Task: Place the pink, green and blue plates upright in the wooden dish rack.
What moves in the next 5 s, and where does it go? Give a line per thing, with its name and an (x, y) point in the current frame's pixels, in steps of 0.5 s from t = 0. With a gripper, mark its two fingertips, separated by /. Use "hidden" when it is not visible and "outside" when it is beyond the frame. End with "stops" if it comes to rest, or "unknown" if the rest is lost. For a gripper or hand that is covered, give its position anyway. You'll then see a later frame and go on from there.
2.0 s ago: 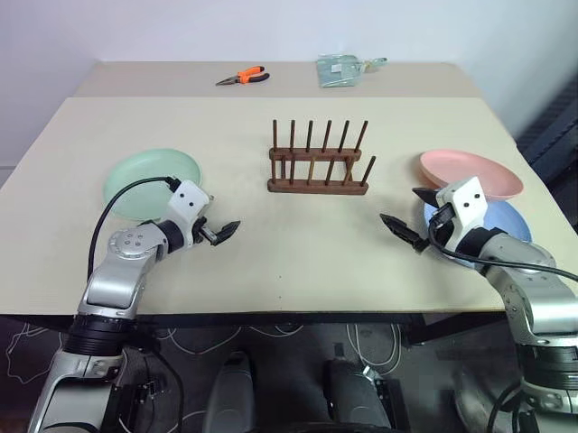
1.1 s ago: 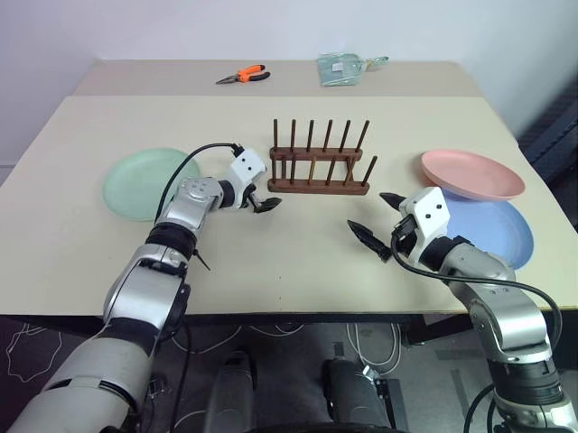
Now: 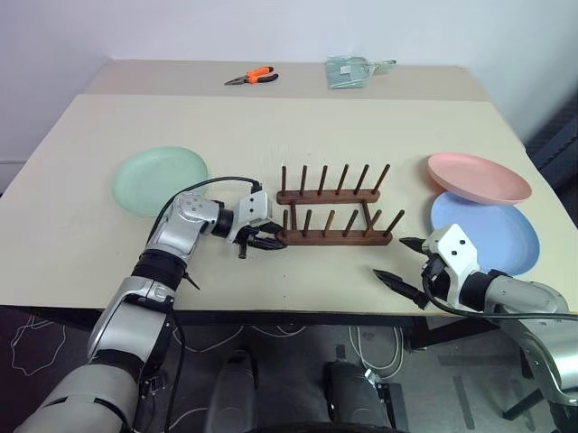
wooden dish rack: (334, 211) (322, 211) (332, 202) (331, 181) (329, 181) (329, 181) (334, 182) (329, 181) (331, 181) (337, 181) (337, 181)
pink plate: (480, 179) (461, 171) (475, 180) (470, 178) (470, 178) (477, 161) (416, 68) (399, 115) (386, 148) (393, 150) (393, 150)
green plate: (160, 181) (146, 188) (164, 183) (156, 186) (154, 187) (154, 187) (161, 184) (154, 186) (155, 185) (162, 181) (168, 172)
blue plate: (486, 233) (469, 225) (481, 233) (477, 230) (477, 230) (477, 230) (483, 233) (478, 230) (480, 230) (486, 233) (486, 233)
left gripper: (288, 245)/(284, 230) (249, 256)/(246, 243) (303, 239)/(300, 235) (301, 215)/(297, 211) (320, 244)/(317, 239) (322, 240)/(320, 235) (303, 237)/(300, 233) (306, 236)/(303, 232) (294, 218)/(266, 192) (135, 176)/(116, 188) (130, 185)/(124, 190)
right gripper: (372, 269)/(398, 239) (382, 265)/(384, 261) (358, 236)/(362, 232) (360, 223)/(365, 219) (473, 176)/(470, 193) (462, 191)/(464, 197) (403, 102)/(408, 100) (392, 134)/(398, 133) (425, 92)/(462, 81) (312, 206)/(339, 163) (304, 214)/(327, 172)

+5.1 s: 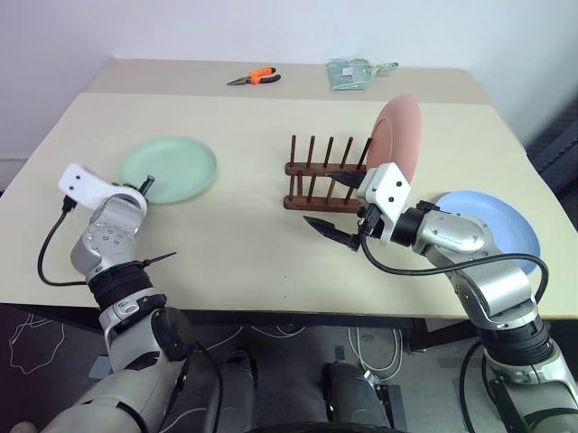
wooden dish rack: (337, 181) (329, 180) (329, 181) (332, 181) (329, 180) (331, 183) (327, 183) stops
pink plate: (393, 150) (385, 147) (386, 147) (388, 149) (384, 147) (386, 153) (381, 155) stops
green plate: (169, 170) (289, 108) (300, 107) (339, 73) (342, 125) (342, 149) (337, 150) stops
blue plate: (486, 233) (478, 230) (478, 230) (480, 231) (477, 229) (481, 231) (479, 229) (501, 172) (545, 79) (447, 50) (304, 95)
left gripper: (129, 187)/(126, 190) (241, 89)/(238, 94) (241, 100)/(232, 102) (218, 142)/(187, 131) (272, 201)/(252, 183) (280, 206)/(262, 186) (293, 212)/(275, 191) (297, 213)/(279, 192) (292, 211)/(274, 191) (262, 204)/(244, 185) (235, 199)/(213, 184)
right gripper: (303, 216)/(325, 174) (309, 142)/(297, 188) (300, 154)/(303, 159) (324, 118)/(333, 116) (328, 137)/(344, 132) (386, 93)/(440, 66) (416, 171)/(466, 142) (438, 192)/(465, 177) (490, 106)/(498, 103) (421, 36)/(431, 34) (306, 50)/(312, 49)

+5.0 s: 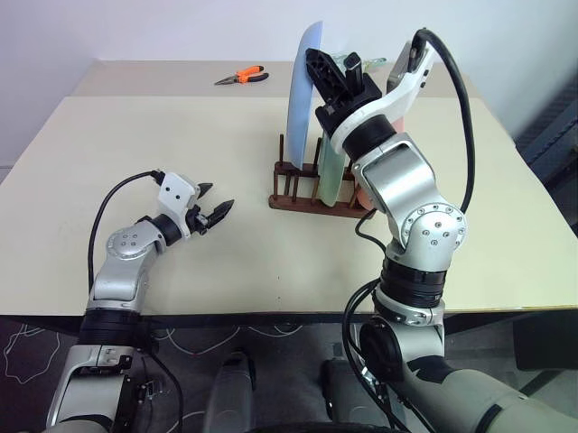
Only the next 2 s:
blue plate: (304, 95) (295, 114) (292, 134) (292, 144) (284, 145)
left gripper: (235, 199)/(213, 184) (238, 201)/(217, 186) (242, 202)/(221, 187) (246, 208)/(225, 193) (250, 216)/(231, 198)
right gripper: (306, 50)/(312, 49) (297, 67)/(303, 66) (293, 89)/(299, 88) (295, 29)/(327, 29) (456, 215)/(499, 198)

